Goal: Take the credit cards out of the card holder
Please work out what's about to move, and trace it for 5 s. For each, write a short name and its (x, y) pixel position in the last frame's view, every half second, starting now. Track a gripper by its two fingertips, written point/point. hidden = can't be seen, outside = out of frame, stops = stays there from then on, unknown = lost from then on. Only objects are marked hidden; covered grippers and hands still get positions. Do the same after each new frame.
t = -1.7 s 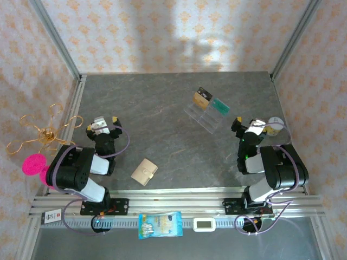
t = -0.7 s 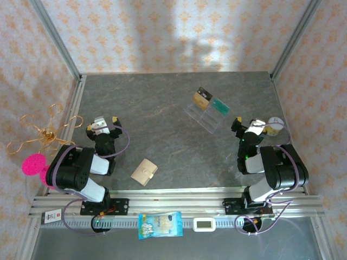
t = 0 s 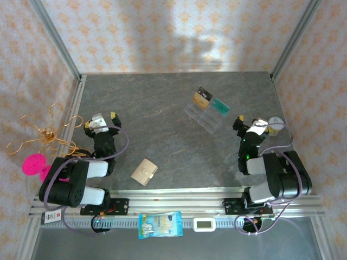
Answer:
clear acrylic card stand: (207, 111) (207, 111) (207, 111) (207, 111) (207, 111) (206, 110) (204, 108) (204, 108) (203, 107) (202, 106) (195, 111)
robot's left gripper: (91, 121)/(111, 114) (91, 117)/(109, 106) (103, 116)/(116, 106) (118, 116)/(129, 109) (141, 123)/(152, 121) (141, 124)/(151, 122) stops
robot's right gripper: (243, 117)/(261, 125) (251, 108)/(263, 122) (228, 117)/(235, 124) (222, 120)/(229, 126) (220, 121)/(225, 126) (219, 117)/(222, 120) (218, 114)/(220, 116) (216, 117)/(221, 121) (213, 124)/(217, 128) (214, 122)/(216, 124) (212, 122)/(213, 123)

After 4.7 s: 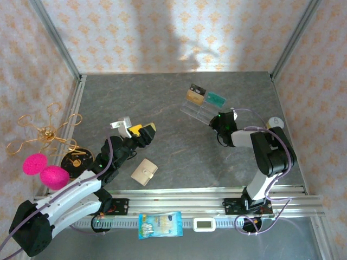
beige card holder: (144, 172) (144, 172) (144, 172) (144, 172) (144, 172) (148, 173) (155, 174) (162, 176) (165, 175) (168, 172) (169, 151)
clear acrylic card stand: (202, 106) (190, 115) (178, 123) (173, 127) stops
robot's left gripper: (141, 125)/(153, 124) (141, 126)/(152, 125) (140, 127)/(151, 126) (139, 130)/(151, 128) (137, 157)/(150, 154) (143, 169)/(154, 165) (153, 172)/(159, 170) (154, 174)/(161, 172) (161, 173)/(166, 172) (166, 169)/(166, 169) (165, 147)/(166, 147)
robot's right gripper: (214, 121)/(215, 122) (207, 126)/(208, 126) (192, 134)/(194, 134) (188, 135)/(197, 136) (178, 146)/(187, 144) (183, 147)/(192, 146) (178, 164)/(183, 163) (171, 177)/(174, 177) (172, 180)/(174, 179) (175, 175)/(177, 174) (174, 151)/(182, 148)

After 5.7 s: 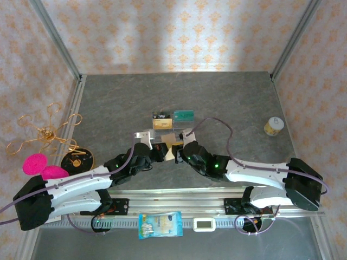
beige card holder: (170, 147) (172, 151) (171, 152) (170, 151) (172, 154) (173, 158) (172, 162) (178, 162) stops
robot's left gripper: (167, 144)/(167, 144) (169, 147)/(169, 147) (167, 149)/(167, 149) (166, 148)/(166, 148) (167, 150)/(167, 150) (166, 161)/(172, 159) (158, 154)/(166, 152) (165, 157)/(170, 157) (165, 157)/(168, 157) (169, 158)/(171, 158) (178, 158)/(180, 159)
robot's right gripper: (174, 144)/(176, 144) (189, 142)/(189, 142) (178, 148)/(188, 146) (181, 147)/(187, 148) (183, 148)/(183, 148) (187, 158)/(187, 158) (180, 153)/(180, 153) (202, 161)/(202, 161) (203, 162)/(203, 162) (200, 159)/(207, 160) (192, 152)/(198, 152)

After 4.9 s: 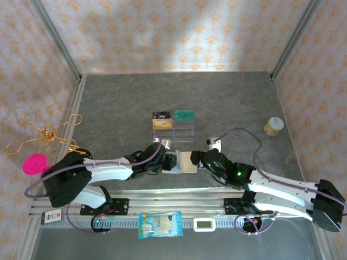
robot's left gripper: (174, 159)/(176, 159) (188, 159)/(188, 159) (188, 160)/(188, 160) (179, 155)/(181, 155) (156, 153)/(162, 153) (147, 152)/(156, 152) (145, 151)/(155, 150) (146, 152)/(155, 151) (159, 158)/(161, 158) (170, 155)/(170, 155) (170, 156)/(170, 156)
robot's right gripper: (193, 152)/(202, 153) (194, 156)/(194, 156) (192, 164)/(192, 164) (194, 165)/(194, 165) (187, 155)/(195, 155) (164, 156)/(178, 154) (168, 160)/(181, 157) (169, 160)/(178, 159) (173, 161)/(177, 160) (175, 161)/(179, 161) (179, 162)/(186, 162)

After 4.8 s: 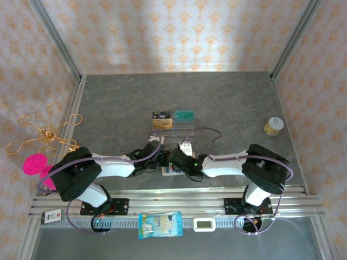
red and white credit card: (174, 164) (174, 164) (174, 164) (175, 164) (176, 164) (177, 164) (180, 164) (182, 164) stops
robot's left gripper: (170, 156)/(170, 156) (169, 156)/(169, 156) (168, 159)/(168, 159) (170, 164)/(170, 164) (170, 162)/(170, 162) (171, 162)/(171, 162) (169, 162)/(169, 162) (176, 163)/(176, 163) (178, 164)/(178, 164) stops
robot's right gripper: (176, 161)/(182, 161) (191, 163)/(198, 164) (183, 157)/(186, 157) (179, 158)/(182, 158) (181, 161)/(183, 161) (182, 162)/(182, 162) (188, 164)/(188, 164) stops

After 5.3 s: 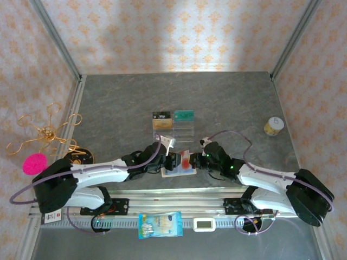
red and white credit card: (185, 160) (187, 160) (178, 155) (174, 156) (172, 155) (172, 152) (172, 150) (170, 137) (170, 120) (175, 117) (181, 115)
robot's left gripper: (176, 155)/(181, 156) (170, 155)/(176, 156) (166, 151)/(172, 154) (167, 148)/(171, 152) (171, 151)/(171, 151) (171, 151)/(171, 151) (170, 152)/(170, 152) (164, 142)/(169, 148) (154, 137)/(164, 143) (149, 132)/(162, 138) (149, 130)/(164, 136)
robot's right gripper: (190, 158)/(190, 158) (191, 158)/(191, 158) (183, 153)/(183, 153) (180, 154)/(180, 154) (178, 154)/(178, 154) (178, 151)/(182, 147) (175, 156)/(176, 154) (177, 128)/(177, 128) (172, 120)/(172, 120) (177, 114)/(177, 114) (184, 114)/(184, 114)

